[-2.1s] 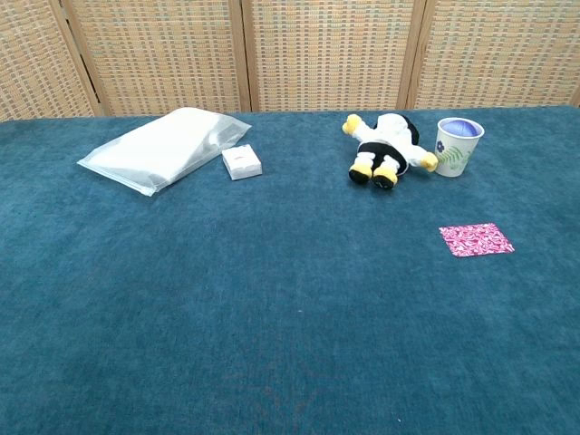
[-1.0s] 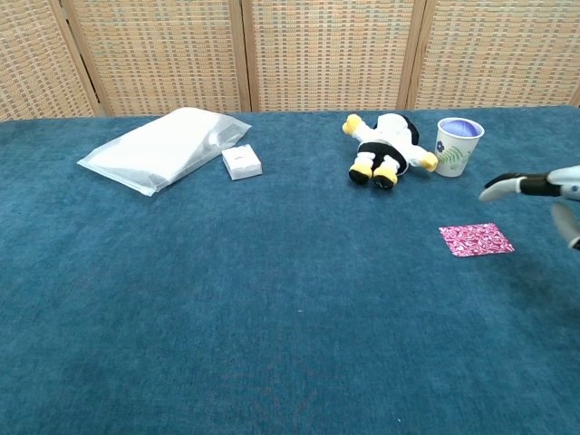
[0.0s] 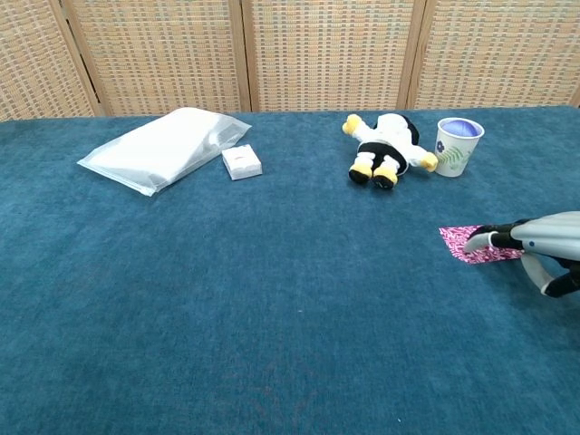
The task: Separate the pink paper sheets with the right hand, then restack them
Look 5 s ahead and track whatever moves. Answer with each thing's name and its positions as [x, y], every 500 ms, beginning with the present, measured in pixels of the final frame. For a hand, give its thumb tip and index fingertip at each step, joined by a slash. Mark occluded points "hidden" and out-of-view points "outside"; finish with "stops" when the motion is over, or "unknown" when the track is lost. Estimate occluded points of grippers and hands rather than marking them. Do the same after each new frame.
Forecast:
pink patterned paper sheet: [488, 247] [498, 285] [503, 290] stops
pink patterned paper sheet: [476, 240] [476, 240] [476, 240] [476, 240] [485, 234] [504, 218] [505, 222] stops
pink patterned paper sheet: [483, 245] [487, 248] [487, 248] [488, 248] [508, 246] [553, 243] [576, 243] stops
right robot hand: [524, 256]/[465, 250] [554, 300]/[480, 295] [544, 284]/[466, 280] [513, 251]/[449, 249] [525, 258]/[470, 251] [571, 262]/[519, 244] [578, 258]/[535, 229] [571, 251]/[526, 204] [540, 243]/[512, 189] [491, 220]/[495, 184] [468, 229]/[475, 192]

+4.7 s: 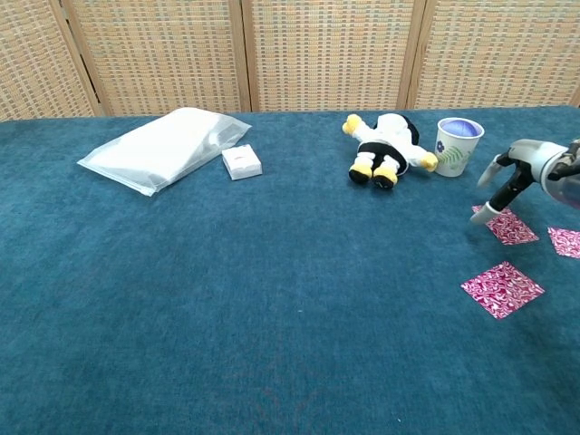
pink patterned paper sheet: [505, 223] [505, 223] [510, 221] [514, 219] [515, 218] [515, 219] [511, 218] [502, 213] [494, 214] [488, 233] [503, 280]
right robot hand: [471, 221]/[478, 186] [466, 234]/[472, 197] [488, 230]/[500, 195] [502, 228]/[514, 194] [504, 229]/[515, 199] [502, 230]/[515, 204] [500, 228]/[511, 204] [494, 224]/[505, 201] [488, 223]/[500, 203] [488, 247]/[491, 219] [513, 296]/[503, 262]

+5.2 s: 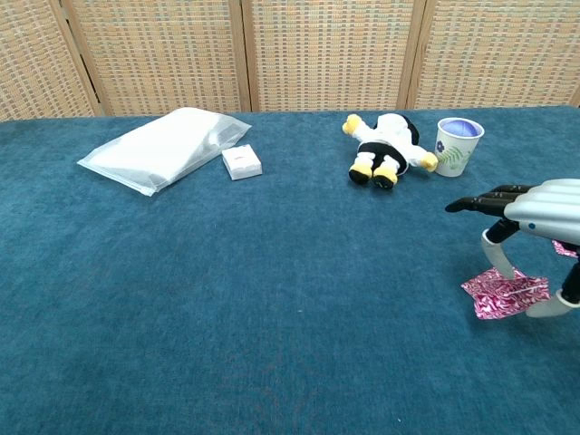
pink patterned paper sheet: [511, 297] [502, 265] [492, 266] [505, 263] [506, 264] [501, 274] stops
right robot hand: [527, 313]/[511, 277] [516, 279]/[500, 249] [505, 279]/[486, 252] [520, 279]/[488, 252] [529, 281]/[483, 251] [537, 281]/[483, 248] [550, 263]/[498, 225] [560, 245]/[527, 202] [568, 257]/[555, 216] [578, 261]/[569, 220] [575, 263]/[566, 224]

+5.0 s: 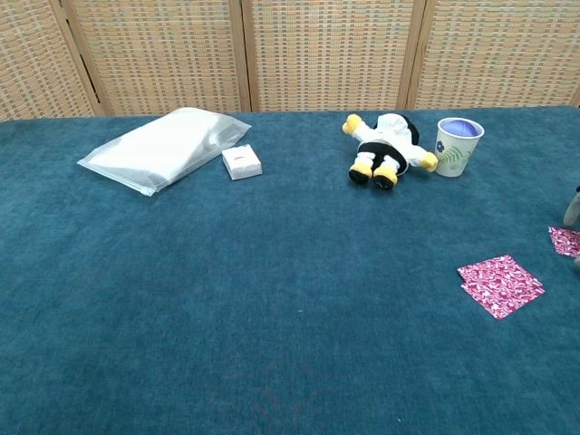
pink patterned paper sheet: [578, 244] [578, 244] [578, 244] [578, 244] [578, 245] [578, 245] [574, 237] [535, 235] [490, 252] [478, 264] [492, 270]
right robot hand: [575, 263]/[566, 224] [575, 264]/[570, 228] [575, 259]/[571, 229] [575, 258]/[572, 230] [578, 258]/[574, 230] [578, 258]/[575, 230] [573, 250]/[568, 222] [538, 253]/[524, 219] [499, 268]/[476, 239] [487, 281]/[462, 254] [502, 294]/[471, 259]

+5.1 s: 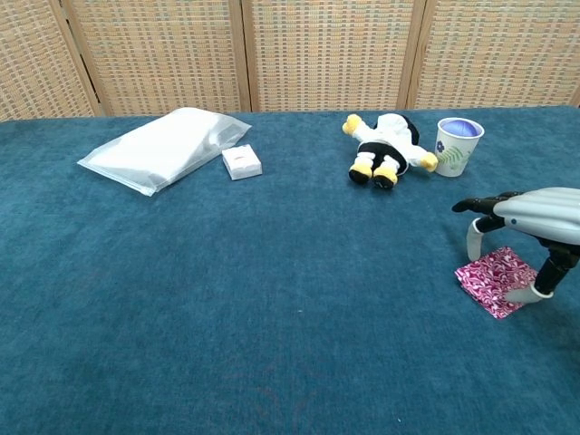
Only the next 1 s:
right robot hand: [506, 296]/[474, 259] [512, 294]/[488, 260] [521, 295]/[483, 252]

